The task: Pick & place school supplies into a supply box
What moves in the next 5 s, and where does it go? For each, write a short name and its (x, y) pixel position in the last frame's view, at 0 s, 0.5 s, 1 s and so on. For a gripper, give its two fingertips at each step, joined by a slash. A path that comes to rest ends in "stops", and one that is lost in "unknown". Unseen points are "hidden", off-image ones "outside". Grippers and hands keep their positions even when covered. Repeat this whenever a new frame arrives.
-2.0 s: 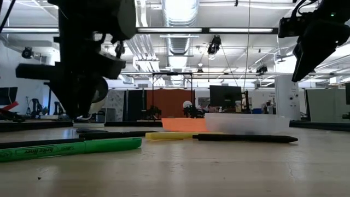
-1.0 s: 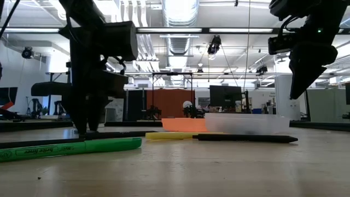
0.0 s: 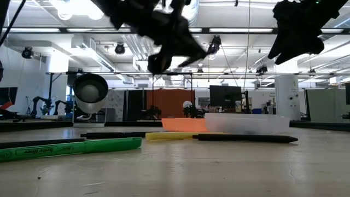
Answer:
dark gray pen: (197, 57) (255, 86) (247, 127) (248, 131) stops
black marker pen: (120, 135) (120, 135) (120, 135) (120, 135) (120, 135) (120, 135) (120, 135) (131, 125) (183, 75) (231, 73) (247, 112)
robot's left gripper: (205, 58)/(206, 57) (260, 83)/(261, 82) (242, 105)/(248, 103) (189, 74)/(191, 72) (145, 111)/(145, 111) (129, 114)/(129, 113) (123, 137)/(122, 139) (121, 144)/(121, 144) (181, 96)/(181, 96) (235, 62)/(236, 61) (239, 112)/(245, 110)
robot's right gripper: (269, 59)/(275, 64) (284, 49)/(288, 55) (289, 50)/(292, 55) (289, 61)/(292, 65) (280, 60)/(283, 64) (280, 61)/(283, 66) (280, 62)/(283, 66) (279, 62)/(283, 66) (278, 61)/(282, 65) (275, 57)/(280, 62) (276, 51)/(280, 56)

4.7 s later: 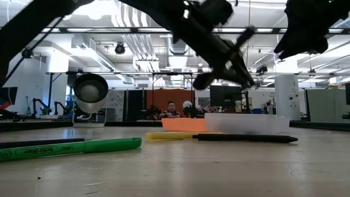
black marker pen: (249, 85) (246, 125) (246, 131) stops
black pen with tapered tip: (245, 138) (245, 138) (245, 138) (245, 138) (245, 138) (245, 138) (245, 138) (245, 138) (233, 110) (245, 91) (245, 115)
robot's left gripper: (252, 85)/(252, 84) (237, 89)/(243, 85) (199, 39)/(204, 33) (179, 44)/(183, 38) (145, 38)/(149, 32) (125, 53)/(127, 46) (123, 59)/(125, 52) (122, 59)/(125, 53) (124, 59)/(127, 53) (125, 58)/(129, 51) (100, 78)/(104, 71)
robot's right gripper: (275, 54)/(279, 58) (276, 51)/(280, 56) (282, 56)/(283, 61) (289, 61)/(288, 66) (315, 72)/(308, 79) (306, 113)/(298, 116) (265, 137)/(260, 135) (248, 152)/(247, 150) (215, 94)/(215, 95) (252, 96)/(252, 96) (254, 107)/(246, 103)

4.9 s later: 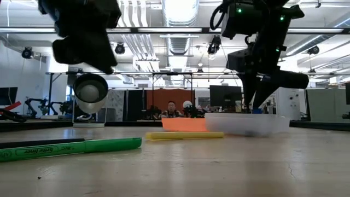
black pen with tapered tip: (245, 114) (246, 119) (246, 125) (247, 131) stops
black pen: (36, 144) (36, 144) (36, 144) (36, 144) (103, 132) (182, 114) (242, 97) (245, 130) stops
robot's left gripper: (111, 70)/(114, 63) (50, 86)/(54, 79) (7, 132)/(9, 133) (10, 165)/(8, 169) (92, 153)/(93, 154) (209, 76)/(210, 76) (244, 96)/(246, 95) (234, 96)/(240, 92) (181, 71)/(185, 68) (99, 96)/(103, 91) (54, 115)/(56, 110)
robot's right gripper: (254, 108)/(248, 105) (252, 86)/(245, 81) (252, 74)/(245, 72) (252, 75)/(246, 73) (233, 22)/(236, 23) (273, 31)/(282, 33) (286, 45)/(296, 47) (288, 48)/(297, 49) (276, 50)/(279, 53) (263, 58)/(263, 61) (246, 57)/(247, 59)

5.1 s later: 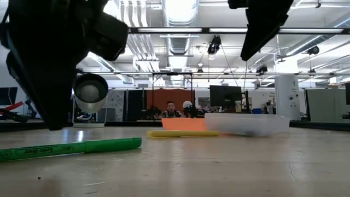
green highlighter: (67, 149) (67, 149) (67, 149) (83, 141) (159, 105) (218, 88) (241, 108) (247, 129) stops
robot's left gripper: (50, 124)/(52, 119) (52, 137)/(54, 132) (42, 163)/(42, 166) (32, 196)/outside (132, 119)/(132, 119) (226, 81)/(226, 80) (235, 100)/(242, 97) (201, 80)/(206, 77) (160, 113)/(164, 112) (140, 84)/(145, 81) (125, 71)/(130, 64)
robot's right gripper: (243, 57)/(245, 59) (238, 59)/(241, 62) (237, 62)/(238, 63) (234, 63)/(236, 61) (247, 35)/(254, 36) (269, 38)/(277, 40) (277, 49)/(285, 50) (269, 48)/(274, 51) (263, 58)/(265, 60) (232, 63)/(232, 70) (198, 92)/(193, 93)

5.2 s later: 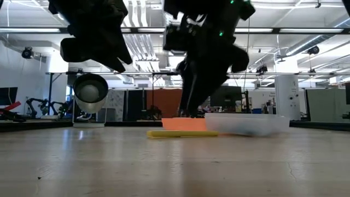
yellow highlighter: (183, 134) (183, 134) (187, 133) (208, 98) (239, 102) (254, 122) (254, 126) (254, 126) (254, 126) (254, 126) (261, 126)
robot's left gripper: (124, 69)/(130, 62) (121, 65)/(127, 57) (122, 64)/(128, 56) (122, 64)/(128, 56) (124, 62)/(130, 55) (128, 65)/(134, 58) (143, 77)/(150, 71) (156, 87)/(162, 82) (164, 103)/(169, 98) (171, 123)/(177, 119) (179, 110)/(182, 107)
robot's right gripper: (191, 108)/(184, 106) (191, 137)/(187, 135) (190, 137)/(189, 137) (188, 70)/(188, 70) (253, 104)/(253, 104) (251, 101)/(248, 98) (256, 65)/(261, 66) (280, 85)/(290, 90) (305, 99)/(314, 103) (309, 109)/(315, 111) (316, 114)/(321, 115)

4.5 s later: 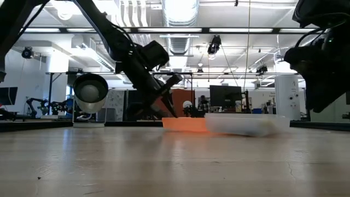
dark gray pen: (248, 132) (255, 132) (258, 132) (258, 132) (261, 133) (271, 133) (264, 133) (253, 132) (253, 132) (253, 132) (260, 134)
black marker pen: (246, 131) (253, 132) (255, 132) (256, 132) (259, 132) (269, 132) (262, 132) (251, 132) (251, 132) (251, 132) (258, 133)
black pen with tapered tip: (247, 131) (254, 131) (256, 131) (257, 131) (260, 131) (270, 132) (263, 132) (252, 131) (252, 131) (252, 131) (259, 133)
black pen: (245, 130) (252, 131) (254, 131) (255, 131) (257, 131) (268, 131) (261, 131) (250, 131) (250, 131) (250, 131) (257, 132)
green highlighter: (247, 129) (254, 130) (256, 130) (257, 130) (260, 130) (270, 130) (263, 130) (252, 130) (252, 130) (252, 130) (259, 131)
yellow highlighter: (254, 126) (261, 126) (264, 126) (264, 126) (267, 127) (277, 127) (270, 127) (259, 126) (259, 126) (259, 126) (266, 128)
translucent supply box with orange lid: (226, 124) (232, 124) (235, 124) (235, 124) (238, 123) (249, 118) (250, 105) (252, 117) (252, 118) (252, 118) (260, 119)
robot's left gripper: (171, 123)/(177, 119) (179, 110)/(182, 107) (173, 113)/(175, 112) (176, 133)/(176, 132) (182, 129)/(182, 129) (199, 111)/(199, 111) (225, 77)/(225, 77) (235, 83)/(235, 83) (237, 83)/(237, 83) (241, 92)/(241, 92) (248, 102)/(248, 102)
robot's right gripper: (309, 109)/(315, 111) (316, 114)/(321, 115) (324, 117)/(328, 118) (320, 121)/(322, 122) (318, 125)/(319, 126) (314, 134)/(316, 135) (309, 133)/(311, 134) (291, 125)/(293, 126) (318, 136)/(320, 137) (305, 115)/(307, 115) (284, 120)/(285, 120)

